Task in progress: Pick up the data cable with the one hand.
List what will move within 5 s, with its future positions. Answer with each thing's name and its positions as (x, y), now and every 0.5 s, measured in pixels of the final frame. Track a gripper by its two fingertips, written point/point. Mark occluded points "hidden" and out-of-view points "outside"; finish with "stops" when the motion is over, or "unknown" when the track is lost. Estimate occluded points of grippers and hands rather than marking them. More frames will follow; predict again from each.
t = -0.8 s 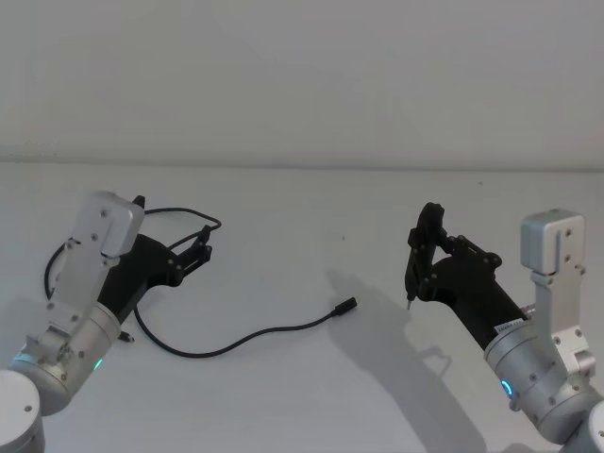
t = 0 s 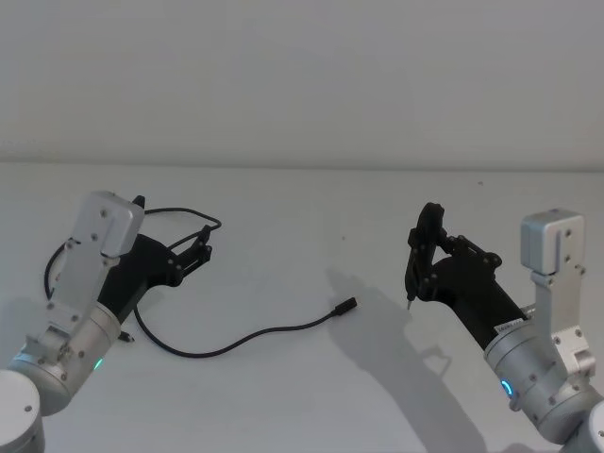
robot's left gripper: (142, 195)/(205, 225) (142, 195)/(205, 225) (144, 196)/(206, 226) (171, 213)/(226, 252) (200, 246)/(243, 296) (223, 273)/(256, 325) (236, 279)/(269, 328) (245, 282)/(277, 327) (248, 284)/(279, 328) stops

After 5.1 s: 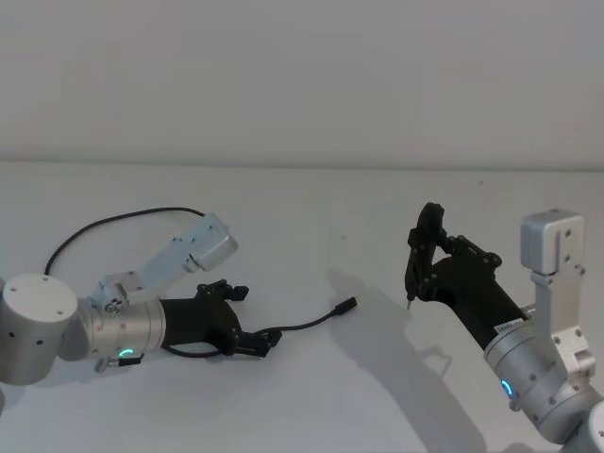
black data cable: (177, 282) (176, 280) (171, 277) (170, 276) (172, 268) (176, 262) (178, 260) (178, 259) stops
black voltage tester pen: (422, 249) (422, 249) (422, 249) (426, 245) (446, 222) (461, 195) (454, 175) (439, 168) (429, 162) stops
robot's left gripper: (249, 289)/(279, 333) (255, 298)/(275, 327) (259, 308)/(265, 317) (261, 309)/(263, 312) (268, 292)/(270, 296) (274, 278)/(276, 282) (276, 275)/(277, 279) stops
robot's right gripper: (414, 229)/(431, 224) (414, 229)/(431, 224) (414, 229)/(431, 224) (418, 224)/(435, 219) (440, 200)/(456, 196) (464, 169)/(477, 169) (459, 145)/(470, 147) (443, 139)/(454, 142) (433, 136)/(444, 139) stops

